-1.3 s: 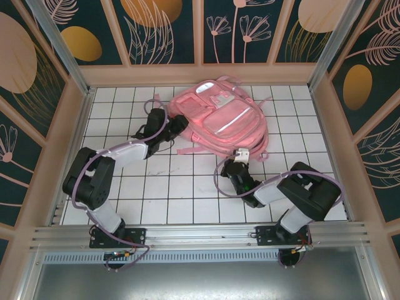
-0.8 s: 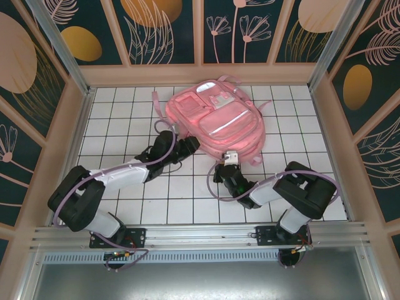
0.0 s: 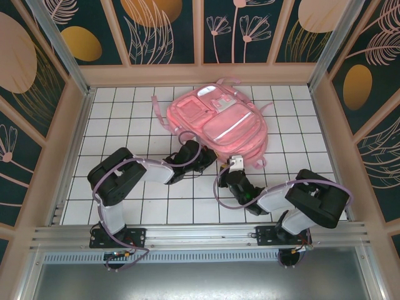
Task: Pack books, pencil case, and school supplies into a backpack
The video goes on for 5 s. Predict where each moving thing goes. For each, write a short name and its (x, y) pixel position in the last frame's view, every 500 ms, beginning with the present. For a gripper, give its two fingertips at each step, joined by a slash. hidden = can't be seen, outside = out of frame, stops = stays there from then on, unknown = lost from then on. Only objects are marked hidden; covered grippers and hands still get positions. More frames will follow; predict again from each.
pink backpack: (218, 123) (209, 126) (196, 127) (193, 127) (192, 126) (188, 127) (184, 129) (184, 132) stops
robot's left gripper: (216, 154)/(217, 154) (194, 151)/(194, 151) (159, 147)/(166, 140) (182, 166)/(188, 161) (192, 160)/(192, 160) (173, 157)/(174, 157) (164, 161)/(164, 161) (146, 159)/(152, 153) (173, 167)/(180, 161) (193, 165)/(201, 158) (189, 159)/(189, 159)
robot's right gripper: (224, 166)/(224, 166) (228, 164)/(228, 164) (213, 165)/(214, 165) (204, 165)/(204, 165) (198, 169)/(198, 168) (195, 164)/(195, 163) (214, 161)/(214, 161) (217, 161)/(217, 161) (212, 164)/(213, 164) (212, 164)/(212, 164) (214, 160)/(214, 160)

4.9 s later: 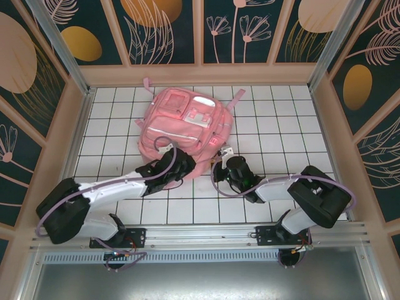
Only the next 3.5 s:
pink backpack: (185, 133) (182, 134) (187, 133) (191, 133) stops
robot's left gripper: (193, 160)/(193, 160) (183, 164)/(183, 163) (188, 159)/(189, 159) (216, 152)/(220, 149) (195, 142)/(215, 136) (118, 133)/(139, 121) (91, 135)/(113, 124) (100, 141)/(122, 134)
robot's right gripper: (213, 162)/(213, 162) (221, 154)/(221, 154) (222, 146)/(222, 146) (235, 135)/(240, 135) (245, 129)/(265, 130) (268, 123)/(291, 128) (277, 133)/(299, 139) (274, 136)/(295, 140)

